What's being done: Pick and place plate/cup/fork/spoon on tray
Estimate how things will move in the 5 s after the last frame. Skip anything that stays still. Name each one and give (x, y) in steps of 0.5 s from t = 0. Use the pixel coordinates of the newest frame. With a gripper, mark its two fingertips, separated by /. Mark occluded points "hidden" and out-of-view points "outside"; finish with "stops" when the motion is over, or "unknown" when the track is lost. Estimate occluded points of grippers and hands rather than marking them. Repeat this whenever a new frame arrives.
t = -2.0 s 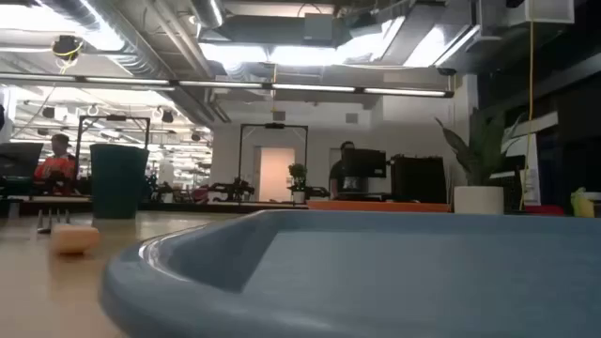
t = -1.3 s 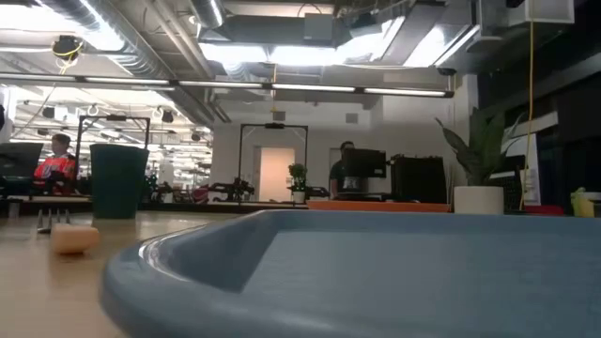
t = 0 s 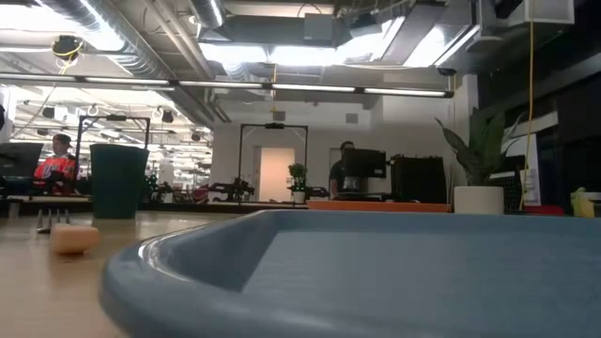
orange plate: (378, 207) (378, 207) (378, 207) (378, 207) (378, 207) (378, 207) (378, 207) (379, 202) (393, 163) (459, 109) (544, 135)
robot's left gripper: outside outside (231, 3)/(231, 3) (229, 9)/(229, 9) stops
robot's right gripper: outside (390, 17)/(389, 20) (381, 122)/(379, 122) (388, 179)/(386, 178) (379, 181)/(378, 181) (382, 183)/(381, 182) (389, 212)/(384, 209) (385, 222)/(384, 221) (383, 154)/(383, 154) (474, 66)/(474, 66) outside

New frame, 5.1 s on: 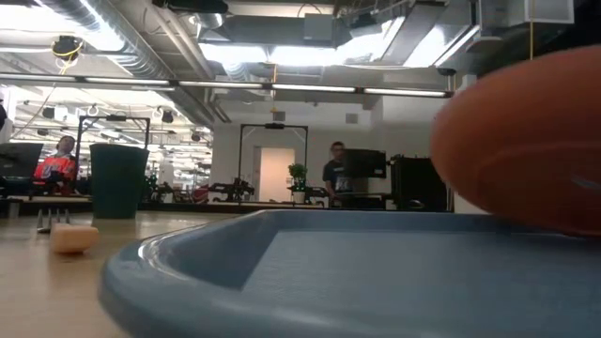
orange plate: (562, 141) (582, 150) (578, 228) stops
robot's left gripper: (229, 12)/(229, 12) (229, 12)/(229, 12) (229, 12)/(229, 12) (229, 12)/(229, 12) (229, 12)/(229, 12) (229, 12)/(229, 12) (217, 22)/(217, 22) (203, 13)/(203, 13) (202, 17)/(202, 17) (192, 38)/(192, 38) (187, 48)/(187, 48)
robot's right gripper: outside outside outside (404, 54)/(410, 59) (254, 101)/(262, 104) (299, 152)/(303, 151) (371, 161)/(372, 155) (427, 126)/(429, 127) (475, 33)/(464, 40) (496, 46)/(484, 54) (496, 46)/(484, 53)

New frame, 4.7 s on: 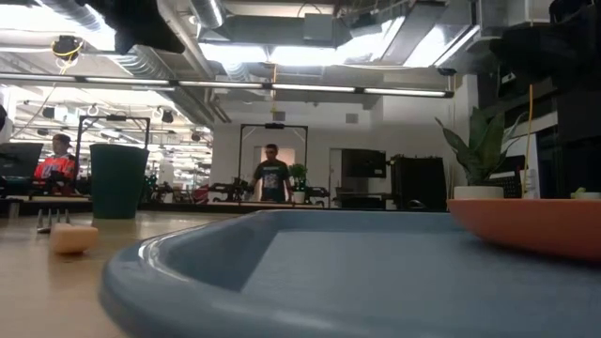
robot's left gripper: (184, 51)/(184, 51) (188, 47)/(188, 47) (198, 95)/(198, 95) (176, 102)/(176, 102) (142, 116)/(142, 116) (145, 111)/(146, 112) (147, 110)/(148, 110) (169, 110)/(173, 109) (138, 109)/(147, 111) (121, 143)/(131, 147) (131, 147)/(141, 151)

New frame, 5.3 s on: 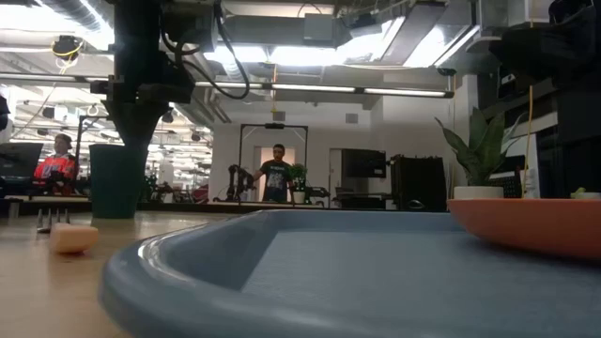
dark green ribbed cup: (117, 180) (117, 180) (117, 180) (117, 179) (127, 171) (202, 145) (290, 120) (357, 107) (347, 145) (344, 160) (348, 162)
robot's left gripper: (131, 147)/(141, 151) (133, 146)/(143, 150) (132, 148)/(140, 152) (130, 158)/(137, 164) (130, 163)/(130, 163) (242, 81)/(242, 81) (324, 56)/(324, 56) (348, 88)/(348, 87) (343, 127)/(343, 127) (339, 128)/(339, 125) (338, 129)/(339, 123)

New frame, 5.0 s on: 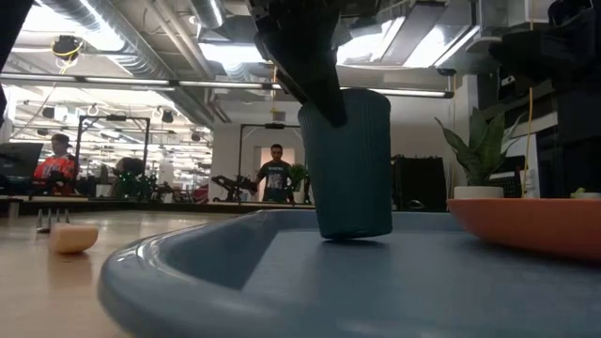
robot's left gripper: (338, 129)/(339, 123) (335, 120)/(338, 113) (348, 76)/(351, 67) (253, 73)/(251, 67) (195, 11)/(188, 3) (157, 21)/(141, 12) (133, 77)/(117, 73) (132, 92)/(117, 89) (146, 87)/(132, 82) (101, 139)/(82, 140) (84, 174)/(66, 172)

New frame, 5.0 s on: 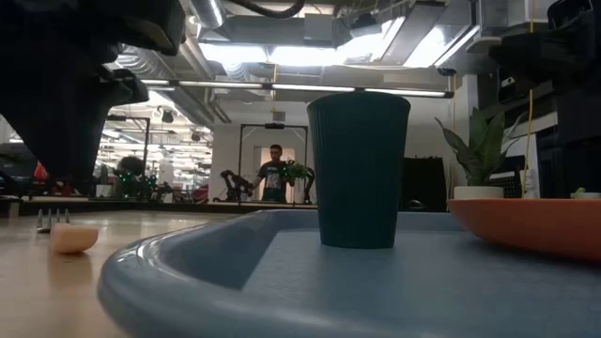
robot's left gripper: (84, 174)/(66, 172) (54, 176)/(60, 171) (46, 176)/(71, 171) (41, 194)/(73, 191) outside outside outside outside outside outside outside

